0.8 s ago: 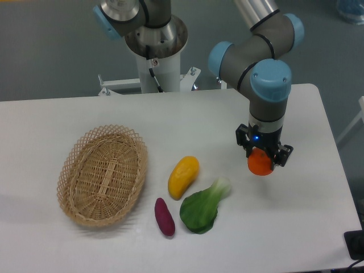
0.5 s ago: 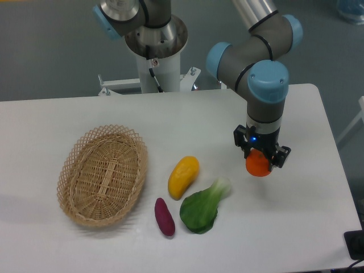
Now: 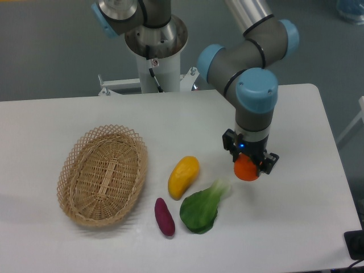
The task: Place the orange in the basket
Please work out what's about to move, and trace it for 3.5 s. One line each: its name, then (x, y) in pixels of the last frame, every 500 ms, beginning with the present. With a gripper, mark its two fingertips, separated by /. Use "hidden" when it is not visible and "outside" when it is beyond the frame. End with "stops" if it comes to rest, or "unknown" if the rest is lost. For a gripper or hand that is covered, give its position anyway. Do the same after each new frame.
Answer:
orange: (247, 168) (211, 179) (162, 190) (125, 190) (112, 190) (110, 193) stops
gripper: (257, 172)/(240, 162) (226, 183)/(209, 173) (168, 194)/(151, 184) (128, 196)/(112, 184) (116, 196)/(102, 183) (117, 201)/(96, 183) (149, 201)/(121, 189) (206, 189)/(175, 179)

